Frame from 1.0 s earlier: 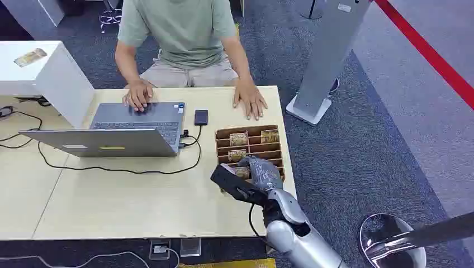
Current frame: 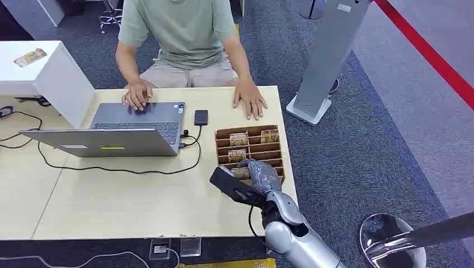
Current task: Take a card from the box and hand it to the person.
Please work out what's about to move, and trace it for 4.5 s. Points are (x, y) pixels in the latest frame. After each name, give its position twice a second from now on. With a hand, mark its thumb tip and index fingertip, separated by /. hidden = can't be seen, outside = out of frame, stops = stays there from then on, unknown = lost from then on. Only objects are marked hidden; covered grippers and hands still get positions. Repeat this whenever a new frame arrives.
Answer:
printed tan card: (240, 173) (240, 174) (240, 175) (242, 179) (243, 179) (246, 169) (247, 151) (233, 114) (221, 106) (176, 82)
robot hand: (240, 181)/(237, 165) (240, 181)/(238, 164) (240, 182)/(237, 169) (241, 183)/(237, 175) (242, 182)/(238, 176) (245, 172)/(241, 166) (245, 155)/(242, 148) (230, 118)/(228, 110) (217, 106)/(215, 100) (225, 104)/(220, 78)
human hand on the left: (151, 97)/(144, 106) (151, 97)/(144, 106) (151, 96)/(144, 106) (151, 96)/(144, 106) (151, 97)/(144, 106) (151, 96)/(144, 106) (152, 97)/(145, 106) (152, 98)/(145, 104) (152, 98)/(145, 105) (152, 78)/(144, 90)
human hand on the right: (235, 107)/(249, 118) (235, 107)/(249, 118) (235, 107)/(249, 118) (235, 107)/(249, 118) (235, 107)/(249, 119) (235, 103)/(247, 115) (233, 91)/(240, 99) (226, 96)/(235, 104) (226, 101)/(235, 106) (184, 83)/(181, 87)

